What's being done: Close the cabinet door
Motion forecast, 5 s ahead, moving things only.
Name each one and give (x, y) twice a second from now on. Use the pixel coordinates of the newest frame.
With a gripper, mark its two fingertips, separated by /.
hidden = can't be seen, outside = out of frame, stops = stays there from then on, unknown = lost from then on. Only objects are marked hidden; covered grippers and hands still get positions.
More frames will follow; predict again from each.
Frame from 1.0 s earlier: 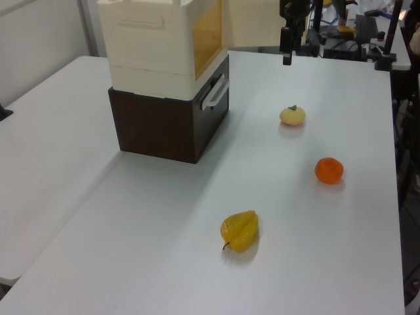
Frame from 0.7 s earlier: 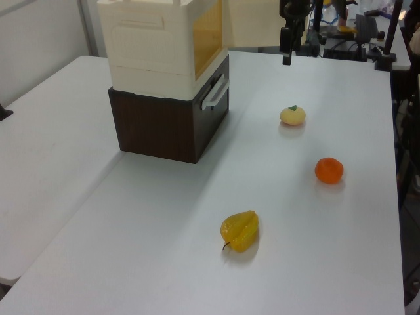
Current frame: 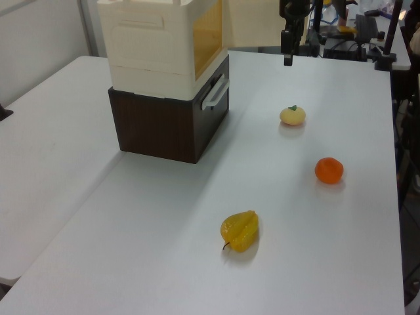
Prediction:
cream plastic cabinet door: (266, 19) (266, 19) (266, 19) (266, 19) (266, 19) (266, 19) (264, 21) (249, 35) (211, 38) stops
gripper: (295, 55)/(289, 66) (292, 63)/(292, 63) (288, 53)/(288, 53) (279, 6)/(279, 6) outside outside outside (249, 9)/(249, 9) (247, 11)/(247, 11) (257, 38)/(256, 38) (286, 54)/(285, 54)

